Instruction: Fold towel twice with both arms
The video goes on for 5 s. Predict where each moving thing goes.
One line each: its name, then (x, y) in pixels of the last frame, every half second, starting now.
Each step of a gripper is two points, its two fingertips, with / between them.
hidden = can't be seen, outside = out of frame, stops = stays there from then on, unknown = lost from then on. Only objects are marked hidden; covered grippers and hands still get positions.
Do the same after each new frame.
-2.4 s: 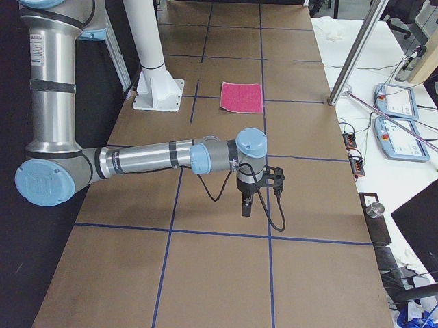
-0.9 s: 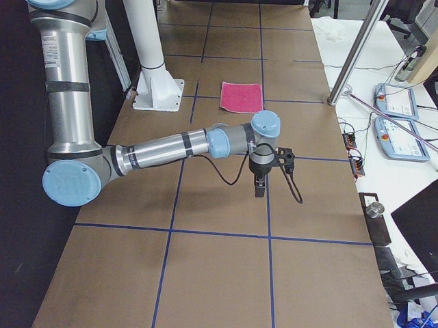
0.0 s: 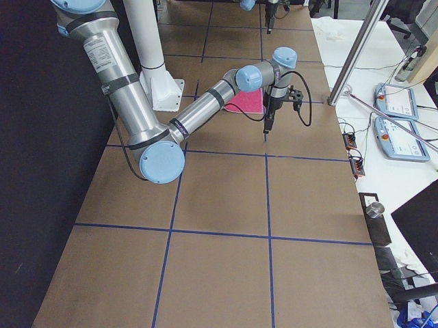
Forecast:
robot's left gripper: (264, 33)/(267, 40) (251, 53)/(258, 60) (234, 65)/(242, 72) (222, 73)/(231, 81) (220, 75)/(229, 82) (216, 78)/(224, 85) (217, 79)/(225, 86) (219, 79)/(226, 86) (219, 79)/(226, 86) (220, 81)/(225, 86) (221, 82)/(224, 85)
robot's right gripper: (264, 114)/(262, 128) (253, 105)/(247, 117) (240, 102)/(233, 112) (232, 97)/(225, 108) (230, 98)/(224, 108) (227, 102)/(221, 111) stops

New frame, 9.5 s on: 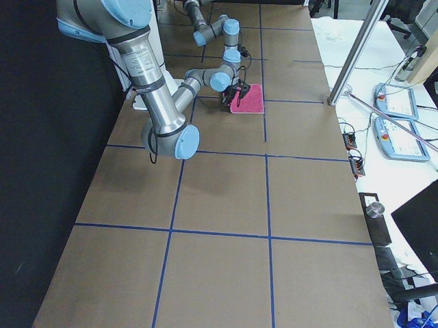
robot's left gripper: (229, 81)/(229, 81) (235, 78)/(235, 78) (236, 79)/(236, 79) (241, 80)/(241, 80) (246, 79)/(246, 79) (250, 80)/(250, 80) (253, 79)/(253, 79) (255, 80)/(255, 80) (256, 81)/(256, 81) (256, 80)/(259, 81) (257, 71)/(267, 75)
robot's right gripper: (228, 107)/(228, 107) (231, 106)/(231, 106) (234, 106)/(234, 106) (239, 106)/(239, 106) (245, 106)/(245, 106) (249, 106)/(249, 106) (251, 106)/(251, 106) (254, 107)/(253, 107) (255, 109)/(254, 109) (257, 109)/(254, 112) (267, 110)/(259, 120)

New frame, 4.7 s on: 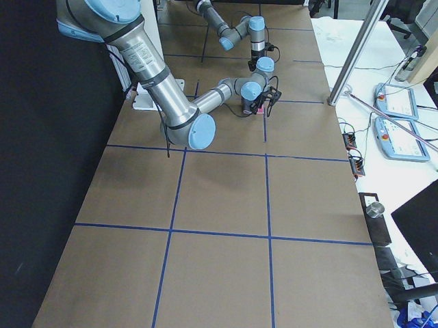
robot's left gripper: (256, 78)/(262, 80) (257, 69)/(268, 73) (257, 68)/(266, 72) (248, 74)/(255, 79) (244, 78)/(248, 83) (243, 81)/(246, 84) stops
robot's right gripper: (260, 109)/(255, 114) (270, 112)/(262, 123) (272, 118)/(264, 130) stops

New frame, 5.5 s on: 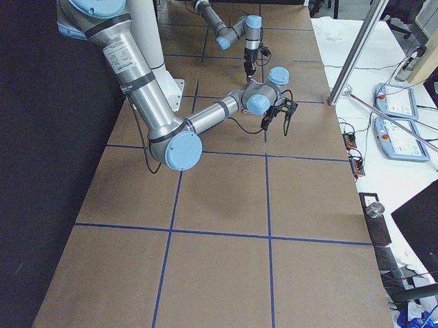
robot's left gripper: (248, 81)/(248, 81) (251, 80)/(251, 81) (254, 86)/(254, 86) (250, 96)/(250, 96) (246, 101)/(246, 102) (244, 104)/(244, 104) (243, 104)/(243, 106) (250, 91)/(247, 99) (254, 66)/(251, 73) (255, 34)/(252, 41) (258, 7)/(255, 14)
robot's right gripper: (274, 117)/(265, 129) (275, 122)/(267, 135) (274, 126)/(266, 140) (273, 129)/(266, 143) (271, 130)/(264, 144) (271, 130)/(263, 144) (270, 130)/(263, 144) (272, 130)/(264, 144) (276, 128)/(268, 143) (276, 145)/(272, 162) (270, 172)/(269, 192)

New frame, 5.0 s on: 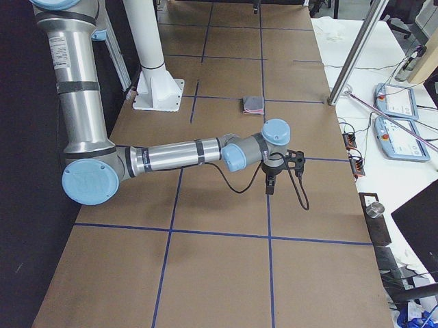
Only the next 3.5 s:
robot's left gripper: (258, 7)/(255, 14) outside/(254, 1) outside/(243, 0) outside outside outside stops
robot's right gripper: (270, 172)/(269, 192) (253, 199)/(254, 221) (233, 216)/(234, 240) (227, 220)/(226, 245) (230, 216)/(229, 240) (232, 211)/(230, 235) (232, 207)/(230, 230) (241, 199)/(240, 222)

